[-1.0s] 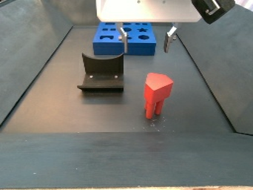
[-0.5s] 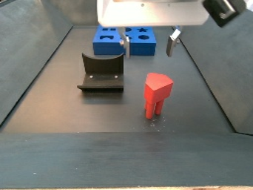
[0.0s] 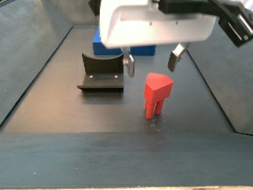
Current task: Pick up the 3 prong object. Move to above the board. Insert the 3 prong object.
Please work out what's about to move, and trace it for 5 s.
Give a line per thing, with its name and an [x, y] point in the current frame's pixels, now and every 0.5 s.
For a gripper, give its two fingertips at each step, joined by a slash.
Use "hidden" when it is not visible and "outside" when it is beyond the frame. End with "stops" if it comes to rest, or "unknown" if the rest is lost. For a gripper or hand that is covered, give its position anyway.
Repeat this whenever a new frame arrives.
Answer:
red three-prong object: [157, 94] [154, 94] [153, 94] [155, 94] [155, 86] [144, 55] [140, 27] [140, 5] [141, 1] hidden hidden
gripper: [134, 77]/[168, 72] [143, 95]/[163, 89] [145, 93]/[159, 89] [147, 93]/[161, 89] [144, 82]/[157, 79] [135, 49]/[150, 47] [131, 18]/[147, 16] outside outside outside outside

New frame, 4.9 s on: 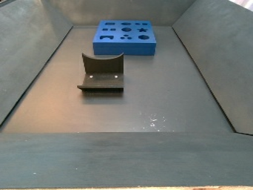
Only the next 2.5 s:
red three-prong object: hidden hidden [131, 1] [130, 6] [127, 13] [125, 20]
gripper: outside outside outside outside [120, 11]/[130, 11] [119, 16]/[130, 16]

